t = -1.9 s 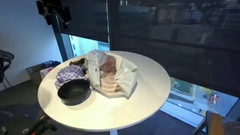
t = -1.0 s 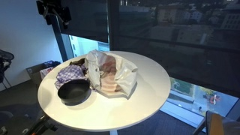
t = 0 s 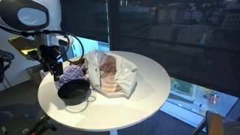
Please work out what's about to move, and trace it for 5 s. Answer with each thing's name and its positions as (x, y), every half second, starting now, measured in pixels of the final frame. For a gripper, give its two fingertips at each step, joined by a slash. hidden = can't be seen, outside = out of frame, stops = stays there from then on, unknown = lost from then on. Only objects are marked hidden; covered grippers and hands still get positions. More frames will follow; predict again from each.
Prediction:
black bowl: (74, 92) (74, 92) (74, 92) (74, 92) (74, 92) (73, 91) (70, 83) (84, 74) (99, 64) (103, 66) (99, 78)
gripper: (57, 80)/(47, 72) (73, 86)/(68, 76) (78, 100)/(75, 88) (82, 107)/(77, 95) (77, 103)/(75, 99) (72, 101)/(72, 100) (75, 93)/(74, 92) (88, 76)/(87, 76) (106, 69)/(106, 68) (103, 76)/(103, 75) (94, 89)/(94, 88)

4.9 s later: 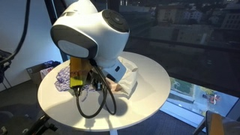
black bowl: (99, 76) (98, 83) (100, 78) (105, 77) (109, 79) stops
gripper: (94, 86)/(94, 85) (95, 96)/(95, 95) (100, 90)/(99, 89) (109, 85)/(108, 84) (111, 86)/(109, 83) (109, 89)/(102, 80) (101, 78)/(93, 69) (73, 73)/(65, 64) (73, 79)/(64, 73) (73, 75)/(65, 69) (68, 81)/(60, 76)

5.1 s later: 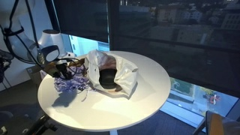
purple checkered cloth: (71, 79) (71, 76) (72, 71) (84, 53) (101, 37) (124, 33) (117, 51) (108, 70) (104, 80) (108, 83) (110, 80)
gripper: (68, 81)/(61, 77) (67, 80)/(65, 79) (74, 60)/(73, 59) (85, 40)/(84, 39) (96, 21)/(95, 20) (113, 9)/(112, 7) (113, 28)/(112, 27) (98, 49)/(98, 47) (95, 63)/(95, 62) (102, 67)/(101, 66) (109, 67)/(108, 67)

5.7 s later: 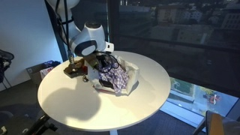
purple checkered cloth: (113, 76) (113, 76) (105, 78) (100, 82) (99, 86) stops
white plastic bag: (113, 75) (112, 75) (101, 74) (92, 76) (90, 81) stops
gripper: (104, 67)/(102, 65) (103, 69)/(95, 63) (89, 69)/(80, 63) (71, 74)/(61, 69) (81, 94)/(72, 87) (86, 85)/(77, 83) (77, 64)/(68, 61) (73, 44)/(62, 42) (72, 49)/(59, 46) (74, 57)/(62, 55) (77, 64)/(67, 62)

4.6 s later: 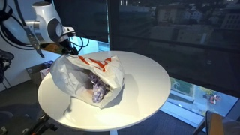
brown plush animal: hidden hidden hidden hidden hidden (91, 49) (91, 45) (92, 39) (82, 34) (56, 42) (42, 68)
gripper: (75, 58)/(64, 56) (76, 65)/(66, 63) (77, 68)/(67, 66) (75, 68)/(69, 68) (77, 66)/(75, 66) (87, 55)/(85, 55) (94, 40)/(93, 40) (92, 38)/(91, 38) (79, 31)/(78, 31) (48, 35)/(48, 35) (37, 67)/(36, 65)

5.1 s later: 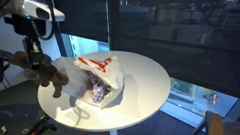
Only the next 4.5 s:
purple checkered cloth: (99, 87) (99, 87) (100, 86) (108, 82) (111, 79) (113, 77) (113, 76) (110, 75) stops
brown plush animal: (40, 72) (57, 79) (83, 83) (97, 79) (101, 77) (104, 75) (104, 79) (103, 80) stops
white plastic bag: (89, 81) (89, 81) (89, 81) (95, 79) (100, 77) (104, 76) (105, 75) (101, 74) stops
gripper: (36, 70)/(35, 68) (53, 79)/(52, 78) (80, 84)/(78, 83) (95, 77)/(94, 76) (98, 74)/(97, 73) (102, 70)/(100, 69) (105, 71)/(98, 68) (102, 64)/(93, 62) (86, 48)/(77, 45) (75, 46)/(63, 42)

